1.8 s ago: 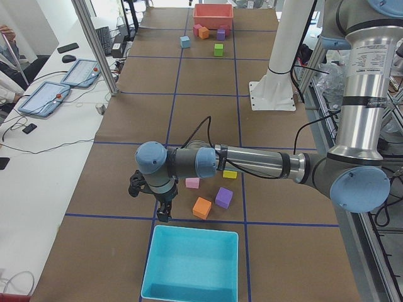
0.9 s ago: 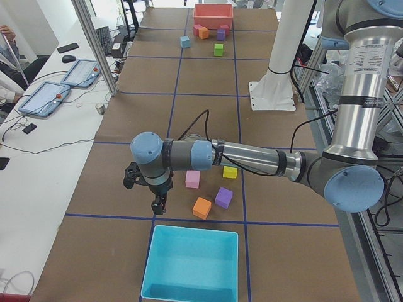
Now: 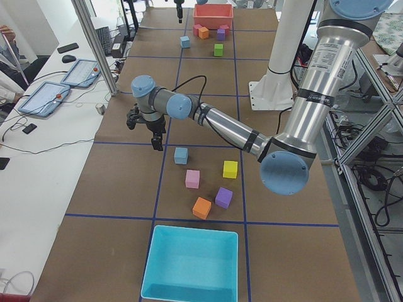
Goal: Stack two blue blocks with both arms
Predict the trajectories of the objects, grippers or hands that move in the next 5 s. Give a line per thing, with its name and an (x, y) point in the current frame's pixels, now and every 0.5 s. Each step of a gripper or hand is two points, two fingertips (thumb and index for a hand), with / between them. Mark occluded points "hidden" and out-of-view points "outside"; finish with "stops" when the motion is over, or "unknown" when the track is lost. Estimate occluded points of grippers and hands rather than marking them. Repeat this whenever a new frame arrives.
light blue block: (181, 155) (181, 155) (181, 155) (181, 155) (182, 155) (182, 155) (182, 154) (182, 153) (182, 153) (182, 148) (179, 137)
light blue block: (185, 42) (185, 42) (185, 42) (185, 42) (185, 42) (185, 42) (185, 42) (185, 42) (185, 42) (184, 45) (182, 53)
robot's left gripper: (161, 150)/(164, 134) (169, 148)/(171, 133) (170, 154)/(172, 140) (172, 157)/(175, 142) (178, 157)/(180, 143) (180, 158)/(182, 144) (181, 159)/(183, 147) (181, 157)/(183, 148) (181, 157)/(183, 148) (181, 155)/(182, 146) (179, 144)/(179, 136)
robot's right gripper: (181, 23)/(179, 17) (180, 31)/(178, 25) (179, 35)/(177, 29) (180, 35)/(178, 29) (181, 35)/(179, 29) (182, 37)/(180, 30) (182, 39)/(180, 32) (183, 43)/(181, 37) (184, 44)/(182, 37) (185, 44)/(183, 39) (182, 46)/(180, 43)

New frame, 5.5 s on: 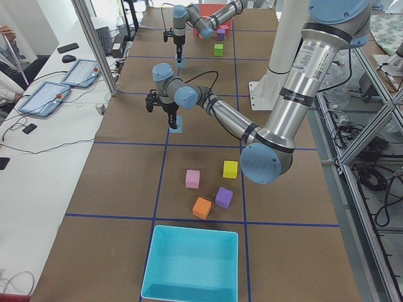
light blue block: (176, 125) (177, 120) (178, 115) (179, 113) (180, 112) (180, 111) (183, 103) (186, 92) (188, 84) stops
light blue block: (180, 61) hidden hidden hidden hidden hidden hidden hidden (193, 91) stops
hand on the left: (6, 28)/(14, 35) (6, 28)/(14, 35) (6, 28)/(14, 35) (6, 28)/(14, 35) (6, 28)/(14, 34) (7, 27)/(14, 33) (7, 26)/(14, 32) (7, 24)/(14, 30) (9, 24)/(17, 30) (24, 31)/(30, 36) (39, 37)/(43, 42)
hand on the right: outside outside outside outside outside outside outside outside (40, 54)/(45, 56) (52, 51)/(58, 53) (65, 48)/(72, 49)
robot's left gripper: (175, 129)/(175, 120) (175, 121)/(175, 113) (177, 118)/(177, 111) (179, 116)/(179, 109) (180, 116)/(179, 109) (180, 116)/(179, 109) (179, 106)/(178, 99) (181, 93)/(181, 86) (188, 86)/(189, 81) stops
robot's right gripper: (179, 62)/(179, 58) (185, 72)/(186, 68) (192, 80)/(193, 75) (191, 87)/(192, 81) (192, 91)/(192, 85) (192, 91)/(192, 83) (182, 81)/(184, 73) (171, 62)/(172, 55) (170, 56)/(170, 49) stops

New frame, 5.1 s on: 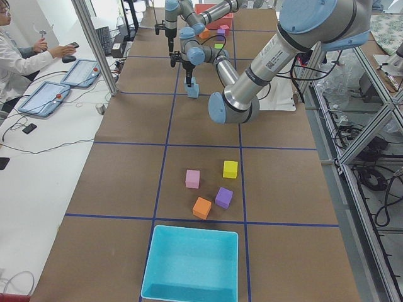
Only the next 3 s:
hand on the left: (43, 39)/(47, 43) (42, 46)/(46, 50) (41, 49)/(46, 53) (41, 49)/(45, 52) (41, 48)/(45, 51) (41, 46)/(45, 50) (42, 44)/(46, 48)
robot's left gripper: (189, 87)/(190, 79) (189, 86)/(190, 76) (183, 82)/(184, 71) (163, 106)/(168, 93) (155, 162)/(162, 145) (175, 202)/(182, 182) (181, 208)/(186, 187)
robot's right gripper: (171, 56)/(170, 49) (171, 54)/(170, 47) (171, 38)/(170, 32) (177, 12)/(177, 7) (189, 4)/outside (193, 4)/outside (194, 5)/outside

